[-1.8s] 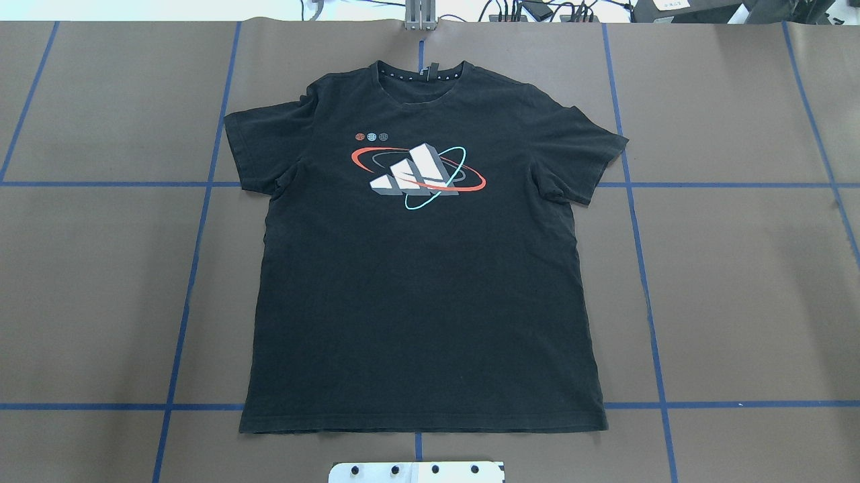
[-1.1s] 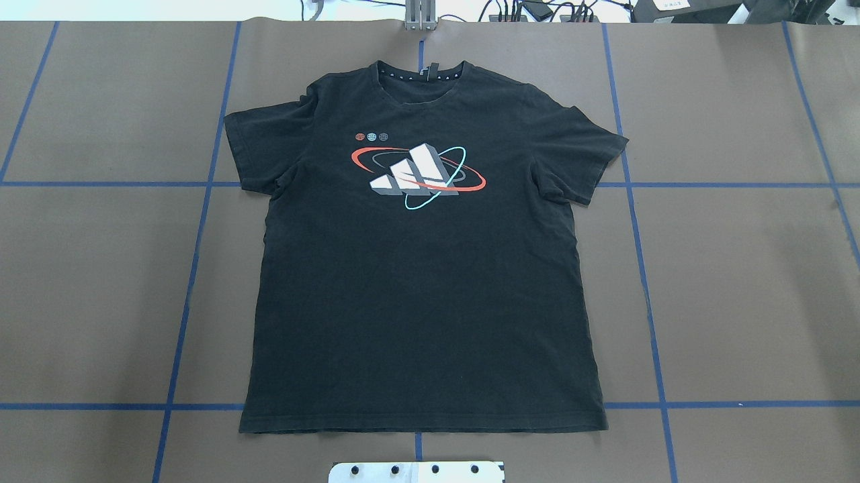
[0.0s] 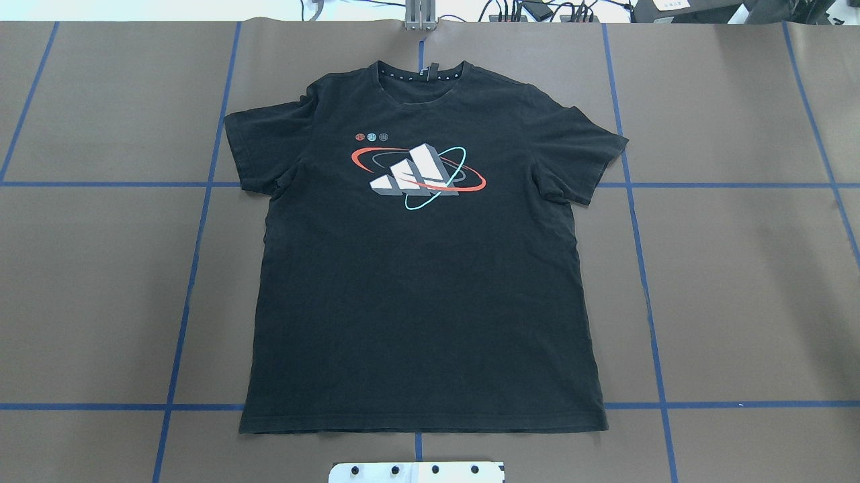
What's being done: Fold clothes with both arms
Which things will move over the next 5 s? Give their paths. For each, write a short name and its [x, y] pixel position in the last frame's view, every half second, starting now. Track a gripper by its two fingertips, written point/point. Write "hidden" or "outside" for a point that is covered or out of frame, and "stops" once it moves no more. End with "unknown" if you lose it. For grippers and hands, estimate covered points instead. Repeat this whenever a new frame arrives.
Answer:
robot's right gripper: outside [832, 107]/outside [694, 112]/[738, 105] [625, 124]/[666, 120] [602, 135]/[639, 133] [601, 142]/[633, 140] [605, 142]/[624, 141] [614, 137]/[614, 137] [612, 130]/[612, 130] [604, 133]/[626, 133] [609, 139]/[630, 139]

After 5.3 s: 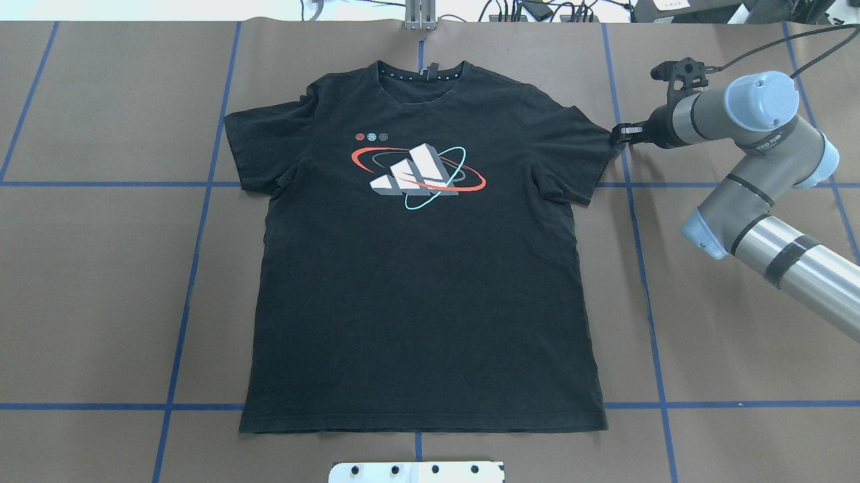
robot's left gripper: outside outside outside outside outside outside outside outside/[17, 59] [112, 46]/[158, 63] [174, 80]/[218, 91] [206, 99]/[246, 104]
robot's right gripper: [610, 140]/[629, 140] [612, 140]/[624, 140] [616, 131]/[616, 131] [591, 102]/[591, 102] [505, 96]/[506, 97] [472, 119]/[472, 119] [454, 127]/[477, 130] [487, 98]/[536, 102] [613, 102]/[665, 98] [731, 119]/[780, 109] [765, 123]/[813, 113]

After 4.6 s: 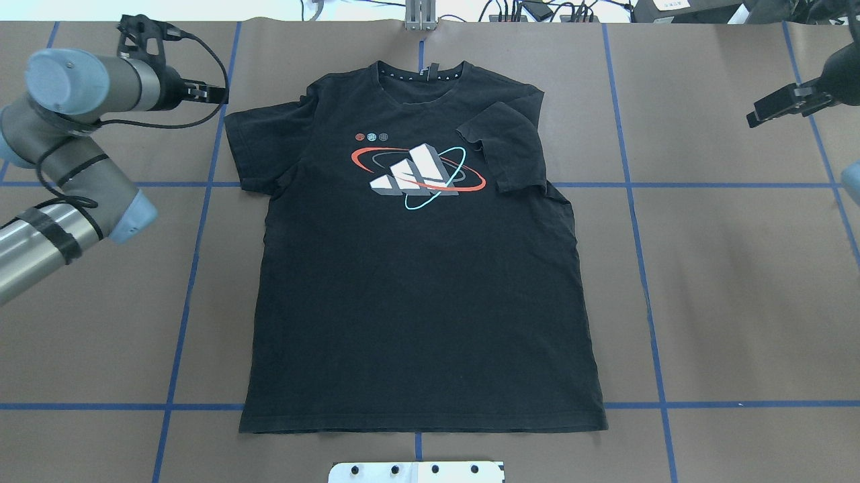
robot's left gripper: [183, 85]/[227, 94] [209, 102]/[247, 106] [221, 109]/[249, 112] [223, 112]/[244, 114] [224, 113]/[242, 115] [232, 114]/[234, 114] [235, 107]/[235, 107] [249, 91]/[249, 91] [290, 104]/[290, 104] [347, 120]/[347, 120] [369, 115]/[369, 115]
robot's right gripper: [747, 121]/[796, 110] [765, 123]/[813, 113] stops

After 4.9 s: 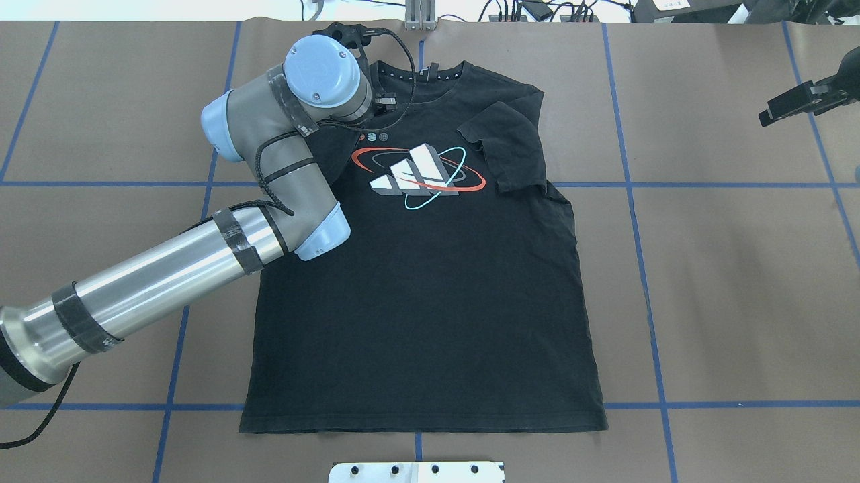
robot's left gripper: [368, 116]/[368, 116] [361, 117]/[380, 115] [314, 126]/[363, 126] [295, 187]/[346, 193] [277, 281]/[328, 286] [251, 368]/[302, 372] [227, 398]/[278, 403] [232, 407]/[277, 412] [246, 413]/[270, 415] stops
robot's right gripper: [762, 120]/[811, 110] [761, 120]/[810, 110] [716, 122]/[766, 119] [628, 187]/[682, 192] [585, 290]/[641, 296] [572, 359]/[628, 362] [570, 364]/[627, 368] stops

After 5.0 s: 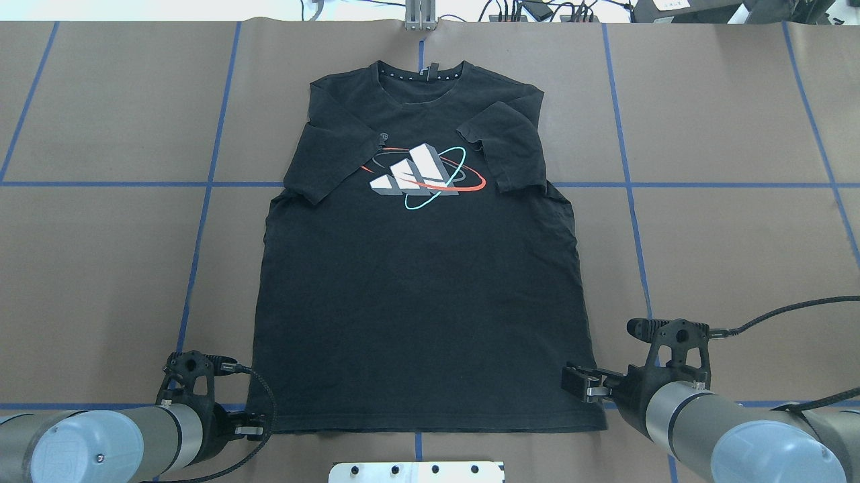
robot's left gripper: [245, 417]/[266, 419] [254, 418]/[255, 418] [258, 418]/[258, 418] [261, 418]/[262, 418] [262, 418]/[263, 418] [262, 418]/[263, 418] [263, 418]/[263, 418] [263, 418]/[264, 418] [265, 419]/[266, 419] [264, 426]/[265, 426] [240, 398]/[241, 398]
robot's right gripper: [570, 368]/[626, 371] [570, 370]/[626, 372] [577, 390]/[633, 392] [580, 407]/[632, 405] [586, 412]/[617, 410] [589, 413]/[612, 412] [592, 414]/[607, 413] [593, 416]/[607, 415] [598, 418]/[599, 418] [595, 399]/[596, 399] [610, 353]/[611, 353]

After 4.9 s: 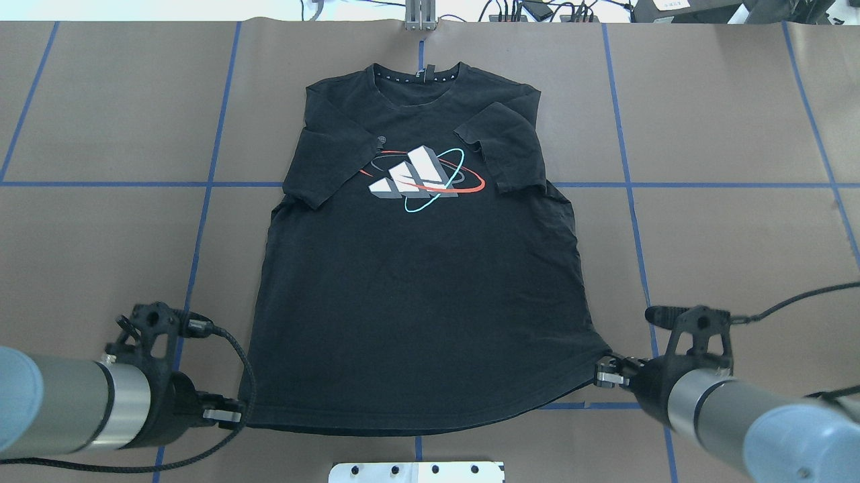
black printed T-shirt: [418, 258] [412, 281] [407, 303] [410, 298] [408, 255] [407, 230] [406, 212] [405, 197] stops
robot's left gripper: [245, 408]/[245, 408] [231, 381]/[231, 382] [210, 420]/[211, 420] [234, 398]/[235, 398] [273, 277]/[274, 277] [250, 197]/[251, 197] [253, 140]/[254, 140] [256, 105]/[257, 105] [272, 103]/[273, 103] [266, 111]/[267, 111] [266, 109]/[267, 110]
robot's right gripper: [606, 360]/[607, 360] [612, 360]/[613, 360] [597, 432]/[599, 432] [588, 399]/[589, 399] [552, 281]/[553, 281] [569, 196]/[571, 197] [564, 131]/[565, 132] [549, 95]/[550, 95] [540, 96]/[541, 96] [545, 110]/[547, 110] [548, 113]/[549, 113]

